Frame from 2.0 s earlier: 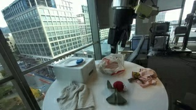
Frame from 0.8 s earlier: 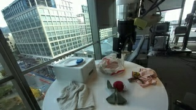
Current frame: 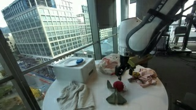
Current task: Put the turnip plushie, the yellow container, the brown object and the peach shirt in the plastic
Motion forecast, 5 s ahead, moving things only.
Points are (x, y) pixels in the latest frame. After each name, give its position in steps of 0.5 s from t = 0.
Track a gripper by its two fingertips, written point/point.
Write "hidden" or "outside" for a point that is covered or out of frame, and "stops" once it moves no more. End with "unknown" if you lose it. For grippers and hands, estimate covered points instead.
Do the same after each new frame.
red turnip plushie with green leaves: (117, 93) (117, 93) (116, 92) (116, 87) (116, 81) (116, 73) (115, 66) (114, 64) stops
gripper: (130, 75)/(120, 80) (129, 83)/(120, 87) (122, 85)/(116, 89) (119, 85)/(117, 86) (118, 68)/(117, 68) (114, 53)/(113, 54) (115, 58)/(114, 59) (115, 59)/(113, 62) (120, 54)/(113, 59) (134, 64)/(126, 70) (144, 69)/(137, 75)

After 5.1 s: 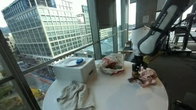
small yellow container: (136, 75) (136, 75) (135, 74) (134, 74) (122, 66) (114, 63) (112, 67) (113, 69) stops
gripper: (144, 69)/(137, 75) (141, 70)/(135, 76) (138, 71)/(133, 77) (136, 73)/(133, 76) (122, 65)/(120, 67) (116, 61)/(114, 63) (116, 61)/(112, 67) (124, 67)/(120, 73) (136, 73)/(133, 79) (137, 73)/(135, 80) (136, 77)/(134, 83)

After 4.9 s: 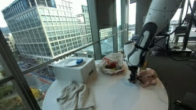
small brown object: (133, 80) (131, 78) (122, 66) (114, 54) (107, 41) (103, 39) (105, 47) (109, 56) (110, 65) stops
peach shirt: (146, 77) (145, 78) (136, 77) (126, 68) (116, 60) (112, 56) (113, 59) (113, 62) (113, 65) stops
gripper: (136, 77)/(135, 83) (136, 79)/(135, 82) (125, 66)/(124, 69) (114, 48)/(113, 50) (110, 39)/(109, 41) (105, 34)/(104, 37) (107, 43)/(106, 45) (114, 55)/(113, 57) (115, 64)/(113, 66) (116, 64)/(112, 67) (116, 54)/(108, 60)

